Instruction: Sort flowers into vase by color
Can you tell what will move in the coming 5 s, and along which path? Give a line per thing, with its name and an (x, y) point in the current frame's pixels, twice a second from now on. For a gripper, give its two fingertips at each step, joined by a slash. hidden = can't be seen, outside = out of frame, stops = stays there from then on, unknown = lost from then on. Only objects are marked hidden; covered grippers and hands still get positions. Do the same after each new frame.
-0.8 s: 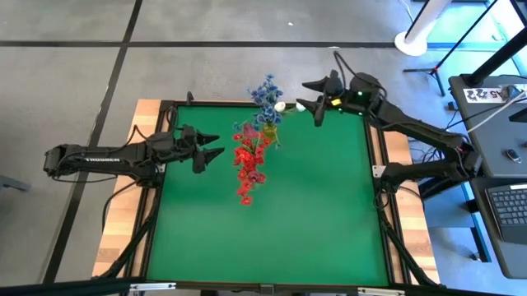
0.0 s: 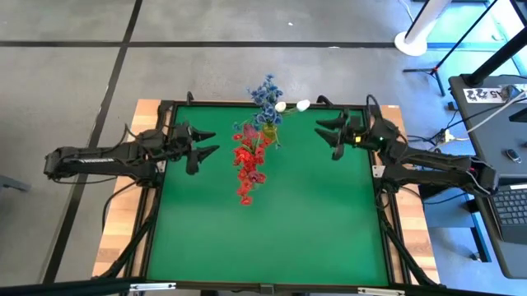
robot's left gripper: (216, 134)/(218, 147) (217, 150)/(217, 151) (214, 154)/(214, 154) (210, 152)/(210, 152) (209, 153)/(209, 153) (206, 157)/(206, 157) (208, 162)/(208, 162) stops
robot's right gripper: (315, 127)/(317, 120) (309, 152)/(309, 152) (323, 139)/(323, 139) (338, 136)/(338, 136) (330, 159)/(330, 159) (336, 162)/(336, 162) (332, 168)/(332, 168) stops

